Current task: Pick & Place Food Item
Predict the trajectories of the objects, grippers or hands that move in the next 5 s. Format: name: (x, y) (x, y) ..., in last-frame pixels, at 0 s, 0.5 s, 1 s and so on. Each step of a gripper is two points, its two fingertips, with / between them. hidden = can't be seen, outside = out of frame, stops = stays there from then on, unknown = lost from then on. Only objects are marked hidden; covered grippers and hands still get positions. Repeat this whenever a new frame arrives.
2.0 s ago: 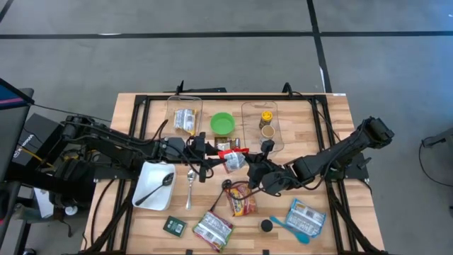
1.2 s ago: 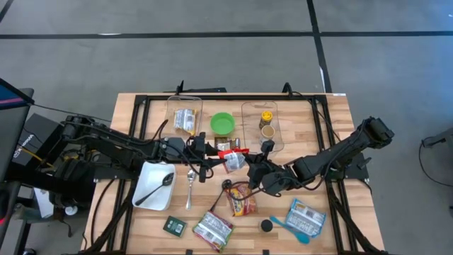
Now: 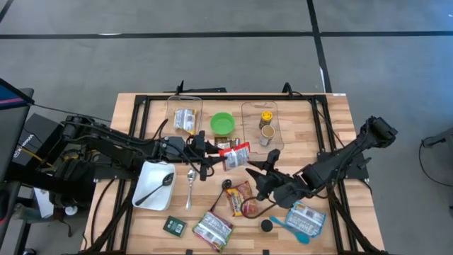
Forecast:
red ramen packet: (236, 157) (234, 149) (212, 121) (189, 94) (185, 93) (185, 96) (185, 97) (188, 100) (187, 101) stops
robot's left gripper: (226, 153)/(227, 158) (225, 146)/(226, 151) (204, 117)/(207, 122) (182, 95)/(187, 99) (181, 97)/(185, 101) (185, 101)/(188, 105) (186, 104)/(188, 107) (185, 103)/(188, 106) (178, 103)/(181, 106) (176, 102)/(179, 105) (180, 106)/(183, 110)
robot's right gripper: (246, 168)/(248, 161) (251, 164)/(253, 158) (252, 163)/(254, 158) stops

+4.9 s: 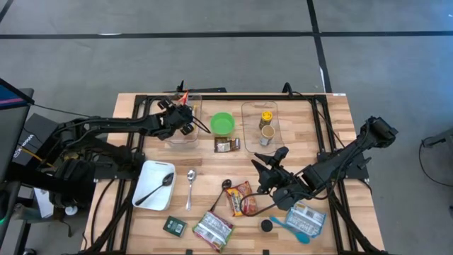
red ramen packet: (185, 103) (186, 105) (187, 107) (187, 109) (187, 111) stops
robot's left gripper: (180, 106)/(183, 110) (184, 109)/(187, 113) (185, 109)/(189, 114) (185, 107)/(191, 115) (187, 103)/(194, 109) (202, 119)/(204, 121) (209, 151)/(209, 151) (201, 190)/(201, 190) (191, 212)/(191, 212) (195, 216)/(195, 216) (197, 223)/(197, 223)

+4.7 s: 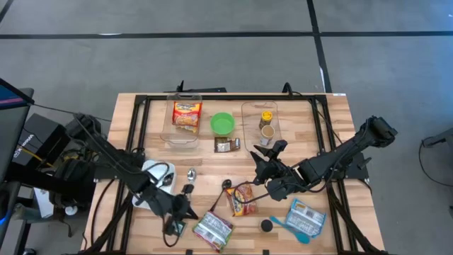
green and purple food packet: (213, 231) (213, 231) (213, 231) (213, 231) (213, 231) (213, 231) (213, 230) (214, 228) (214, 226) (212, 221) (209, 213)
robot's left gripper: (198, 220)/(198, 220) (198, 223)/(198, 223) (199, 220)/(198, 224) (200, 217)/(197, 227) (199, 220)/(197, 229) (199, 220)/(196, 228) (200, 219)/(199, 224) (203, 217)/(203, 217) (206, 210)/(206, 210) (207, 210)/(207, 210) (208, 203)/(208, 203)

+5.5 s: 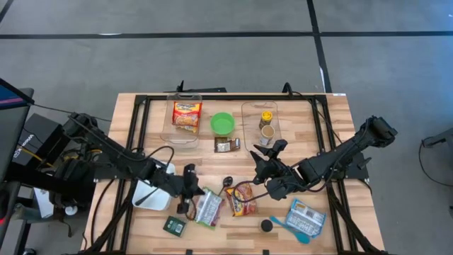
green and purple food packet: (208, 208) (208, 208) (207, 208) (207, 207) (207, 206) (207, 205) (212, 199) (216, 188) (217, 172) (216, 158) (207, 142)
robot's left gripper: (204, 194)/(204, 194) (204, 192)/(204, 195) (205, 186)/(203, 195) (204, 187)/(203, 196) (205, 189)/(203, 196) (204, 192)/(204, 192) (208, 189)/(208, 189) (209, 177)/(209, 177) (211, 163)/(211, 163) (212, 156)/(212, 156) (202, 133)/(202, 133)

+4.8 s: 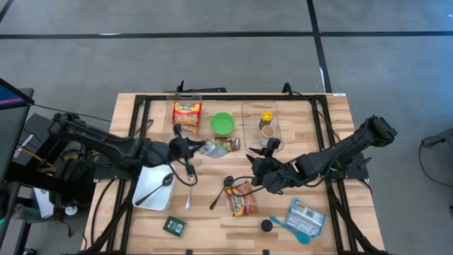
green and purple food packet: (212, 149) (196, 128) (188, 120) (183, 112) (183, 111) (188, 120) (187, 124) (188, 126) (186, 127) stops
robot's left gripper: (207, 142)/(207, 142) (191, 119)/(191, 119) (181, 108)/(181, 108) (174, 104)/(174, 104) (176, 104)/(176, 104) (182, 113)/(182, 113) (180, 117)/(180, 118) (184, 119)/(185, 119) (180, 116)/(180, 116) (178, 119)/(178, 120) (176, 117)/(179, 121)

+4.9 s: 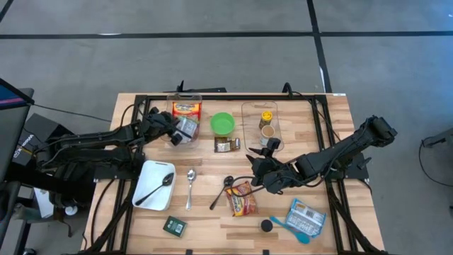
robot's left gripper: (177, 118)/(179, 121) (180, 114)/(184, 118) (186, 117)/(186, 118) (187, 122)/(187, 122) (182, 125)/(182, 125) (186, 124)/(186, 124) (196, 136)/(196, 136) (196, 137)/(196, 137) (191, 165)/(191, 166) (179, 191)/(179, 191) (180, 192)/(180, 192)

